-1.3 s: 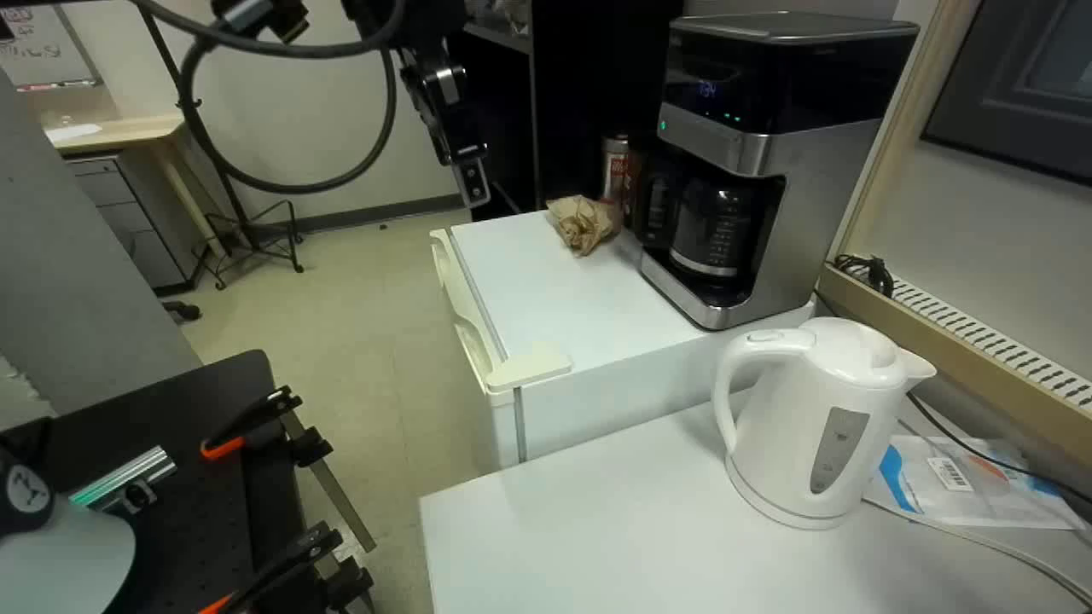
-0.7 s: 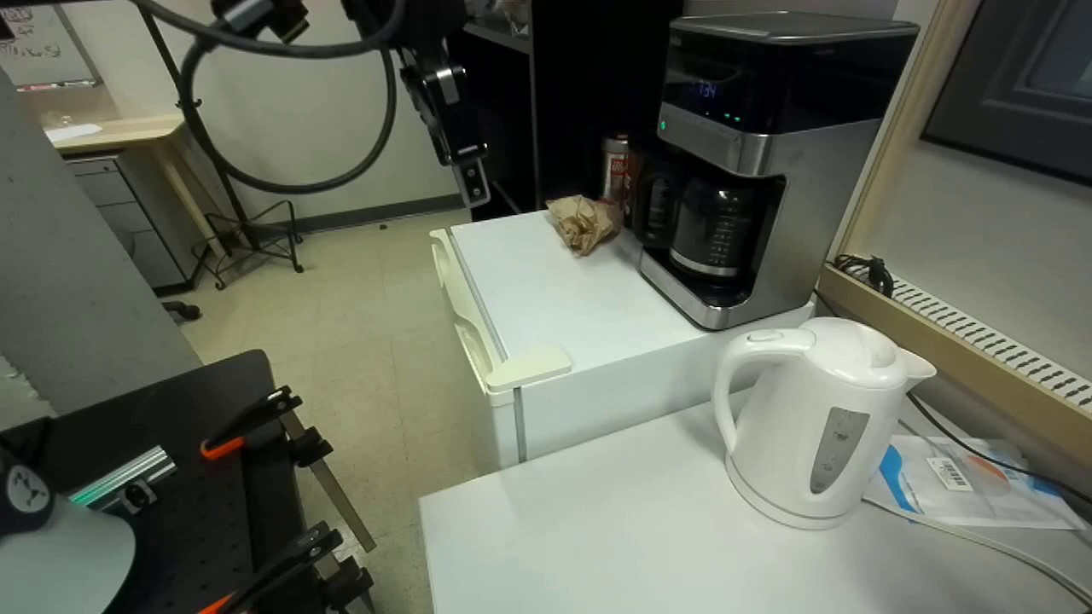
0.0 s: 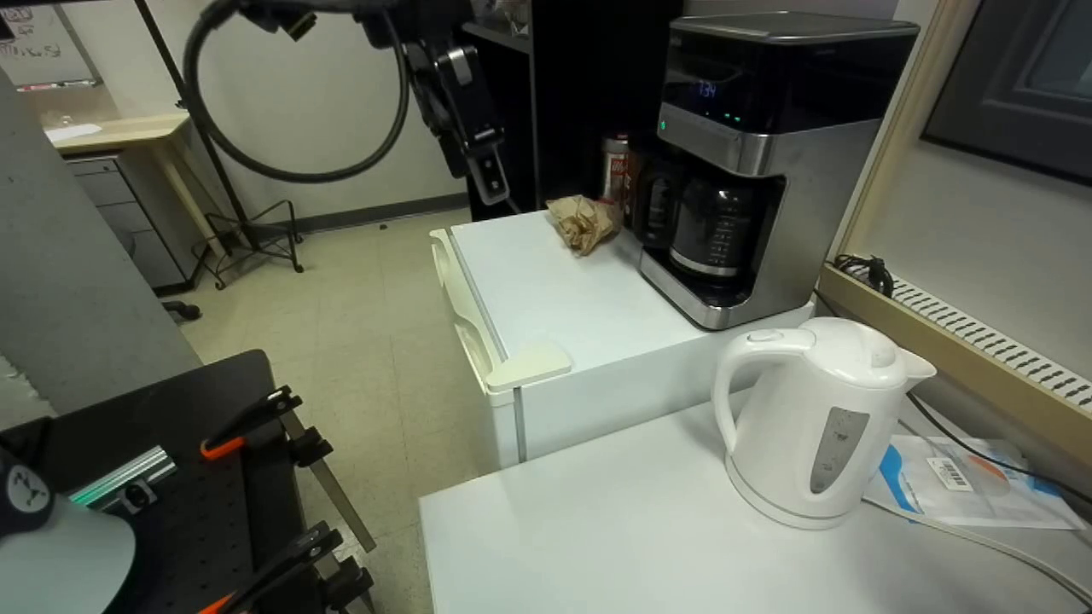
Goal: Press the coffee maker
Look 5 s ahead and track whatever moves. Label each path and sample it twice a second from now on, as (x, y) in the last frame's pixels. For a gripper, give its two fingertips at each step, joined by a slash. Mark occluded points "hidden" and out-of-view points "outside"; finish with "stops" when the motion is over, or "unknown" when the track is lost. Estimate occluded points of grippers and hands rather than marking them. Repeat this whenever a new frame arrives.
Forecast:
gripper: (499, 198)/(469, 177) (558, 151)/(520, 167) (630, 79)/(612, 101) (671, 68)/(670, 69) (694, 86)/(693, 87) (707, 96)/(707, 97) (720, 112)/(719, 113) (726, 125)/(725, 126) (717, 132)/(717, 132) (717, 130)/(716, 130) (681, 116)/(680, 117)

